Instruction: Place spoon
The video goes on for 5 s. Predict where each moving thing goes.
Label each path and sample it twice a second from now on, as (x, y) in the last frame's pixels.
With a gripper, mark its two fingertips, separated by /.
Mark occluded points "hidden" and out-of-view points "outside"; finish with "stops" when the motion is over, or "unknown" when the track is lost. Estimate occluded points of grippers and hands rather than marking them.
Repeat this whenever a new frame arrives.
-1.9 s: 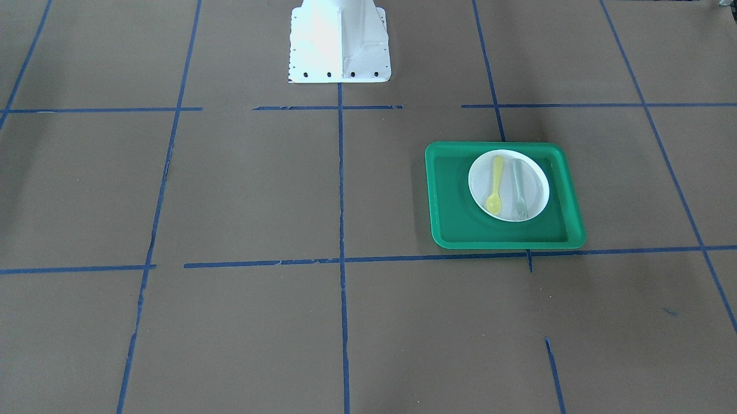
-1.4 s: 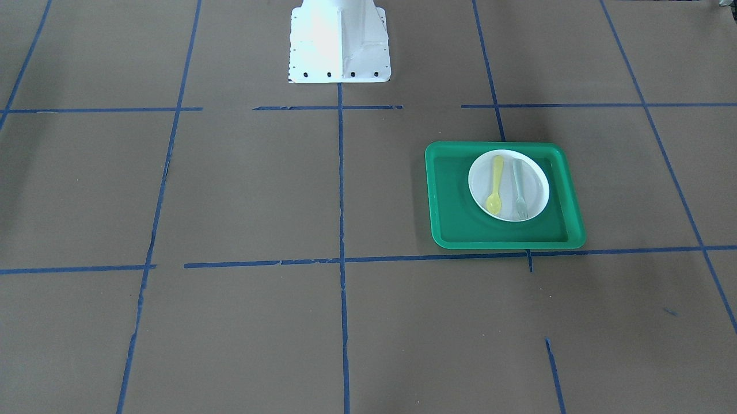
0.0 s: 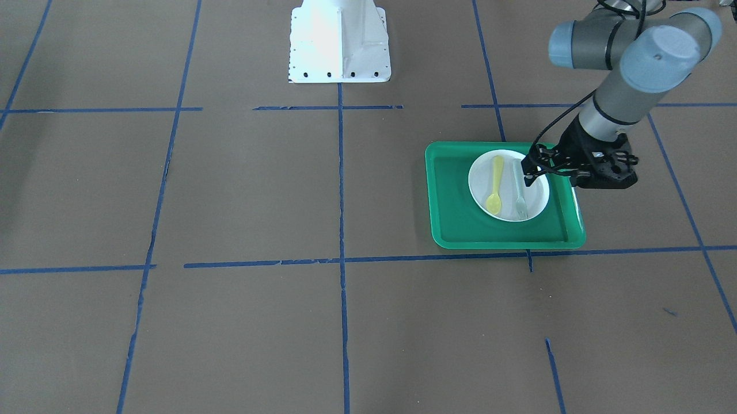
yellow plastic spoon: (495, 186) (495, 186) (495, 186) (495, 186) (495, 186) (495, 186) (497, 183) (500, 178) (500, 173) (484, 177) (467, 182)
robot's left gripper: (572, 184)/(530, 183) (533, 190)/(494, 190) (517, 188)/(485, 188) (515, 189)/(487, 190) (514, 189)/(487, 190) (509, 189)/(485, 189) (500, 189)/(489, 189) (500, 185)/(494, 185) (508, 167)/(502, 167) (490, 167)/(484, 168) (462, 183)/(456, 183)

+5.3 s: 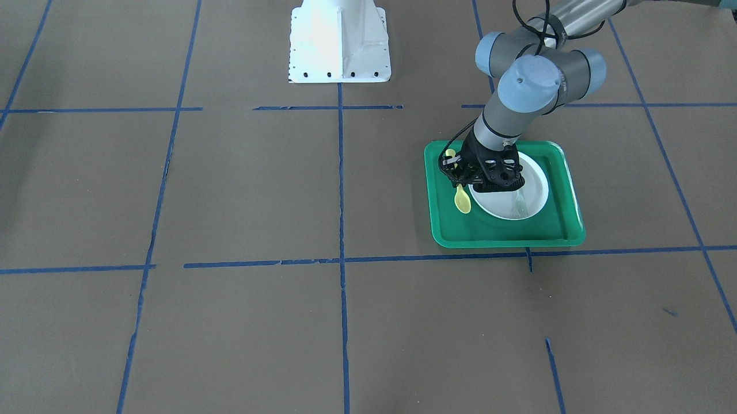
robot's left gripper: (459, 188)/(453, 188) (455, 187)/(449, 187) (458, 187)/(446, 187) (468, 177)/(433, 176) (498, 163)/(457, 165) (610, 166)/(556, 166) outside/(698, 163) outside outside stops

